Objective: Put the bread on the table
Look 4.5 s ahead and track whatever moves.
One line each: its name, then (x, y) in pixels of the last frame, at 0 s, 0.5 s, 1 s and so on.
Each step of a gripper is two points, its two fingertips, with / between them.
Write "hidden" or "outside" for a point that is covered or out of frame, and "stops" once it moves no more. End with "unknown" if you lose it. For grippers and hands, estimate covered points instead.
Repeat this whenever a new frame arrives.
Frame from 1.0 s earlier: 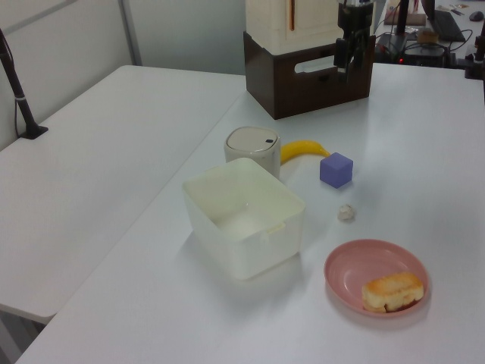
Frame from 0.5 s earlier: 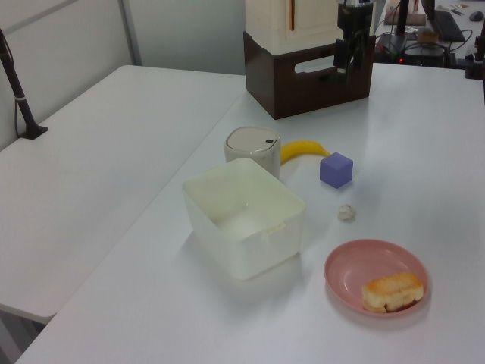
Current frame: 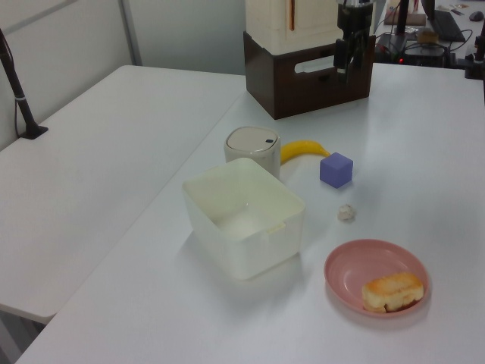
golden bread roll: (393, 293) (393, 293) (393, 293) (393, 293) (393, 293) (393, 294) (386, 269) (363, 201) (354, 186) (353, 190)
gripper: (358, 68)/(344, 82) (356, 73)/(344, 86) (348, 118)/(347, 135) (350, 184)/(358, 207) (369, 249)/(385, 280) (379, 276)/(397, 308) (379, 284)/(390, 304) (350, 189)/(356, 203) (348, 141)/(350, 158) (355, 80)/(353, 94)

